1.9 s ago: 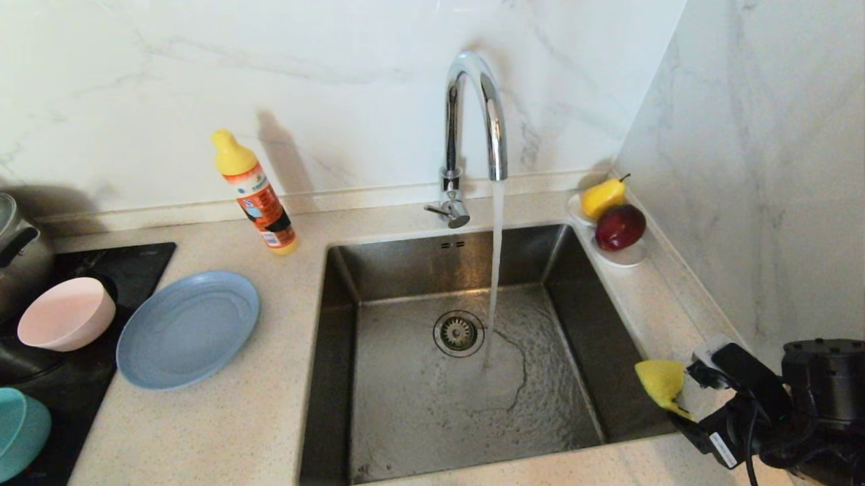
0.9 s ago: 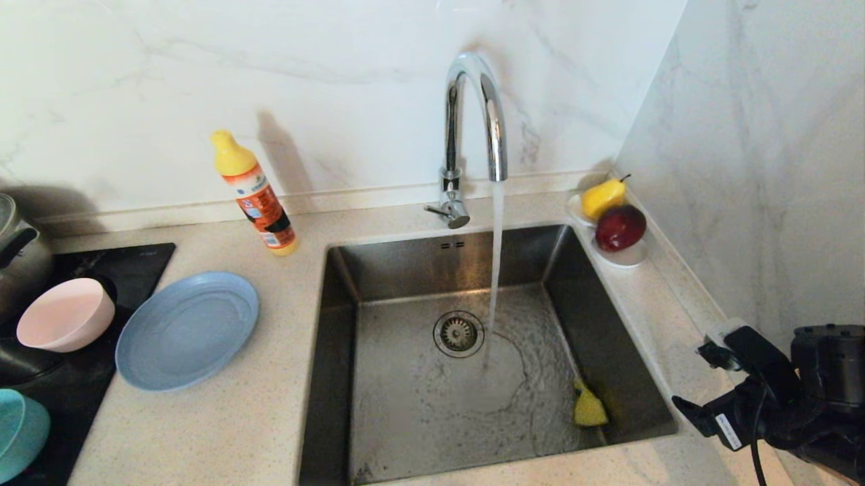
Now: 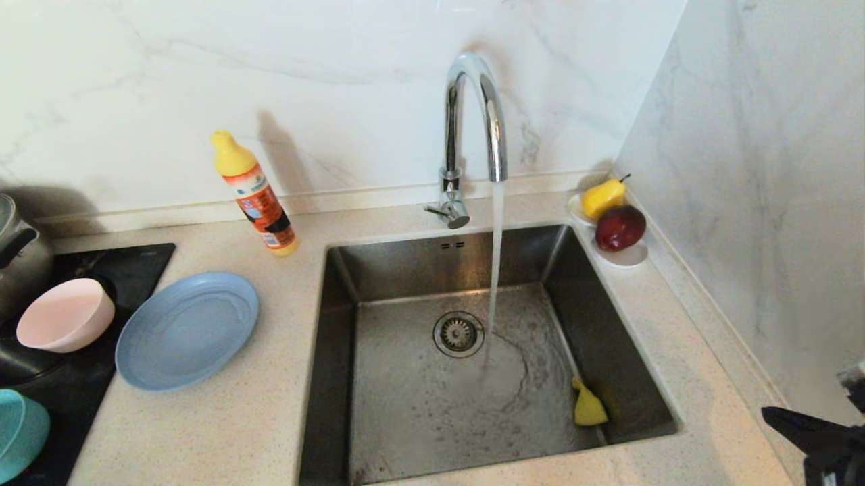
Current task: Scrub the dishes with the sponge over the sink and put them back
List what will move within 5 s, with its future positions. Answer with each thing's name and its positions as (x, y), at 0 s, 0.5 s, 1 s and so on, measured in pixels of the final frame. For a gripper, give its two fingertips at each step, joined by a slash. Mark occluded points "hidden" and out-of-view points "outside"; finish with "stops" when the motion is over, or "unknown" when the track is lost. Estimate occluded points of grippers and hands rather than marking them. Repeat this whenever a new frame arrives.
robot's left gripper: outside outside outside outside outside outside (233, 317)/(233, 318) (396, 286)/(397, 286) (437, 267)/(437, 267) (437, 242)/(438, 242) (442, 222)/(442, 222)
robot's right gripper: (769, 414)/(770, 413) outside outside stops

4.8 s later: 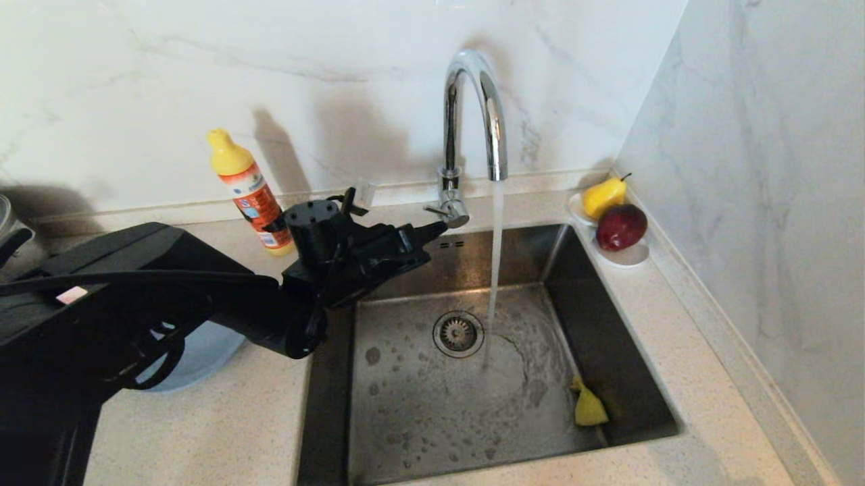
robot's left gripper: (440, 224)/(441, 224) (439, 218)/(439, 218) (438, 203)/(439, 203) (432, 199)/(433, 199) (427, 197)/(427, 197) (409, 187)/(410, 187) (241, 208)/(242, 207) (38, 224)/(39, 224) (45, 252)/(46, 252) (80, 276)/(81, 276) (64, 289)/(73, 286)

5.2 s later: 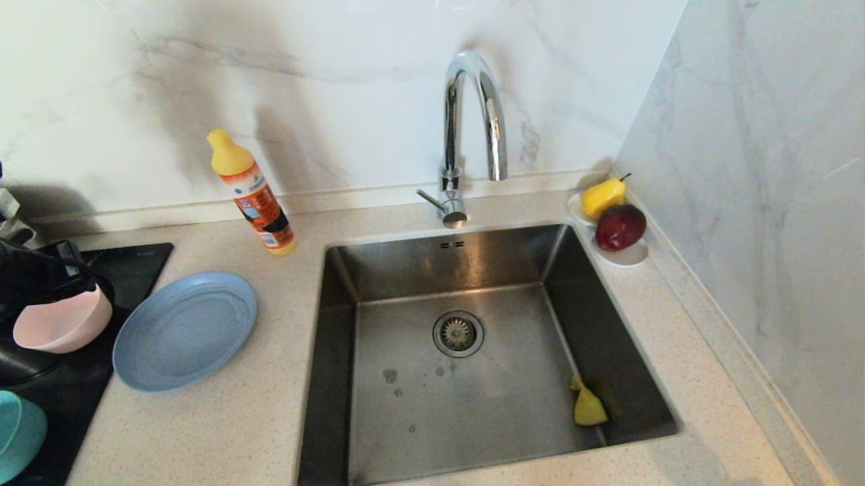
pink bowl: (66, 315) (66, 315) (66, 315) (66, 315) (66, 315) (67, 312) (70, 309) (87, 292) (121, 294) (161, 309) (171, 311)
robot's left gripper: (55, 299)/(88, 287) (48, 327)/(108, 300) (67, 326)/(131, 293) (78, 319)/(141, 288) (87, 327)/(149, 296) (106, 312)/(132, 298) (110, 290)/(111, 289) (116, 266)/(117, 266) (168, 273)/(169, 273) (203, 288)/(204, 287) (201, 295)/(217, 289)

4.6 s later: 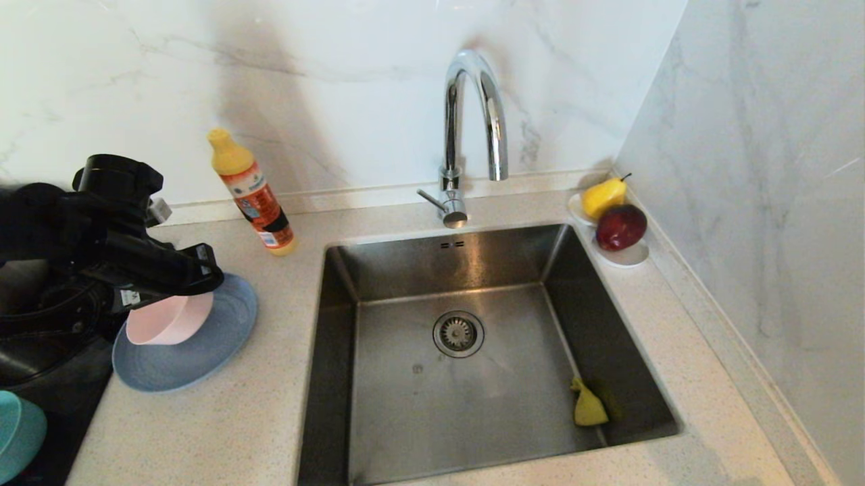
teal bowl: (3, 436) (3, 436) (3, 436) (3, 436) (3, 436) (3, 436) (3, 436) (3, 436) (2, 429) (0, 412) (34, 338)
robot's left gripper: (205, 289)/(206, 289) (197, 294)/(222, 285) (167, 268)/(202, 254) (56, 280)/(57, 280) outside/(12, 356) outside/(13, 373) outside/(39, 383) outside/(60, 387) (17, 439)/(45, 411) (14, 398)/(17, 396) (60, 293)/(62, 291)

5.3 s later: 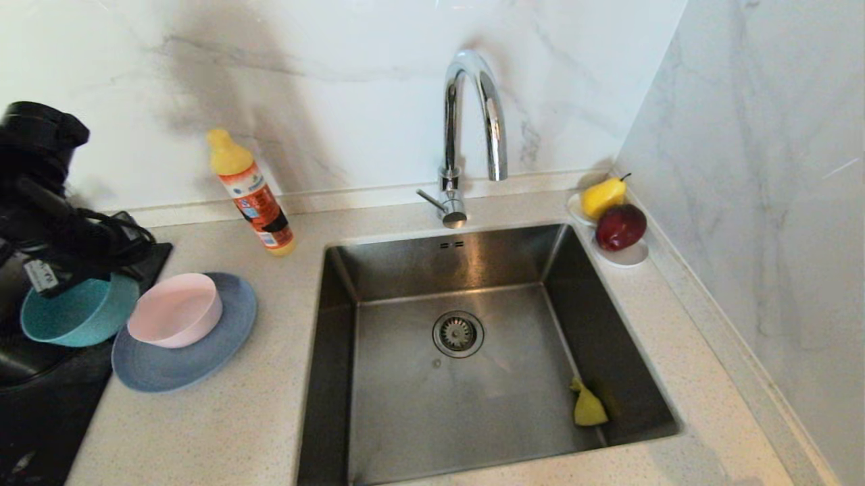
pink bowl: (176, 309) (172, 308) (175, 300) (179, 292) (181, 289) (176, 294) (169, 318) stops
teal bowl: (80, 305) (136, 318) (149, 306) (161, 292) (174, 278) (176, 287) (165, 308) (155, 313) (160, 312) stops
robot's left gripper: (129, 282)/(132, 280) (185, 297)/(187, 295) (191, 289)/(193, 288) (201, 276)/(203, 275) (208, 253)/(210, 252) (216, 267)/(218, 266) (204, 294)/(206, 293) (197, 290)/(199, 289) (192, 296)/(197, 294) (168, 295)/(213, 273) (177, 215)/(179, 214)

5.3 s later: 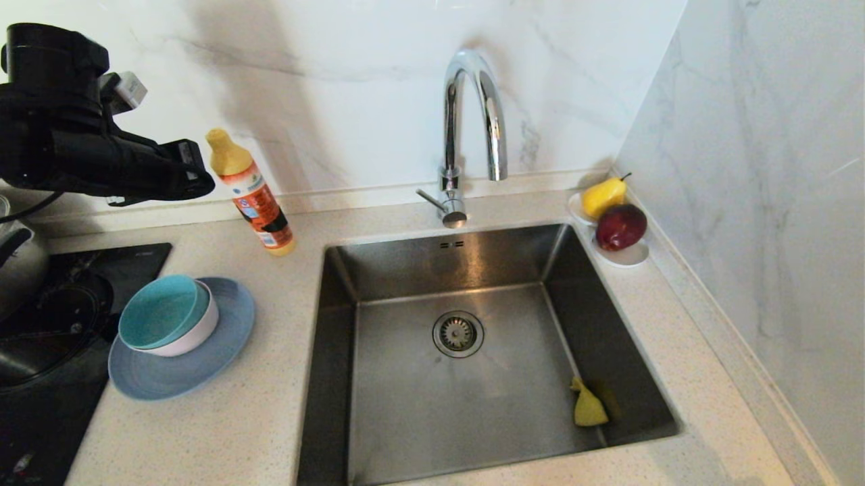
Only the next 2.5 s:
robot's left gripper: (201, 185)/(202, 184) (127, 178)/(129, 178) outside outside outside outside

